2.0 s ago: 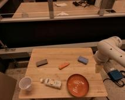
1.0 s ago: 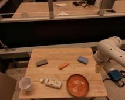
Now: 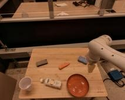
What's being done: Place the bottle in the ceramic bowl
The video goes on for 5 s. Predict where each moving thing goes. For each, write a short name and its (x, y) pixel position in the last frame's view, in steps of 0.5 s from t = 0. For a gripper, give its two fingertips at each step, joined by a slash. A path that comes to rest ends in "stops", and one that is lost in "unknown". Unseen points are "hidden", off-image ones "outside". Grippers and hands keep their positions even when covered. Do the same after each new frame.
robot's right gripper: (91, 73)/(86, 58) (85, 73)/(80, 58) (80, 73)/(75, 59) (76, 75)/(70, 61) (74, 76)/(68, 62) (70, 78)/(64, 65) (66, 81)/(60, 68) (64, 84)/(58, 71) (62, 86)/(56, 73) (62, 87)/(55, 74) (61, 88)/(54, 76)

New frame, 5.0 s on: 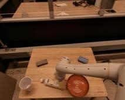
white labeled plastic bottle: (51, 83) (51, 83) (49, 83) (48, 84) (47, 86) (46, 87) (46, 87) (45, 88) (44, 88) (44, 89) (43, 89)
robot's right gripper: (61, 88)/(54, 76) (60, 88)/(54, 77) (58, 86)/(55, 80) (56, 84)/(56, 83) (56, 84)/(55, 83) (56, 85)/(55, 83) (55, 84)/(54, 83) (54, 84)/(53, 83) (54, 85)/(53, 83) (53, 85)/(52, 83) (52, 84)/(51, 83)

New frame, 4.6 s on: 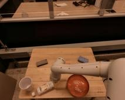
white labeled plastic bottle: (44, 89) (43, 89) (42, 89) (42, 88) (42, 88) (41, 87) (41, 87) (42, 86) (42, 84) (45, 83) (48, 82)
robot's right gripper: (53, 85)/(51, 83) (52, 84)/(51, 83) (52, 85)/(50, 82) (54, 88)/(47, 79) (51, 84)/(49, 82) (50, 82)/(50, 81) (50, 83)/(50, 82) (50, 81)/(49, 80) (51, 79)/(50, 78) (52, 78)/(51, 77) (56, 77)/(55, 76)

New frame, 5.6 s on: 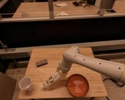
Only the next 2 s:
white labeled plastic bottle: (52, 80) (55, 79) (58, 79) (60, 79) (63, 80)
robot's right gripper: (60, 75)/(59, 74) (64, 75)/(63, 74) (66, 75)/(65, 74) (69, 76)/(68, 74) (71, 76)/(70, 75)

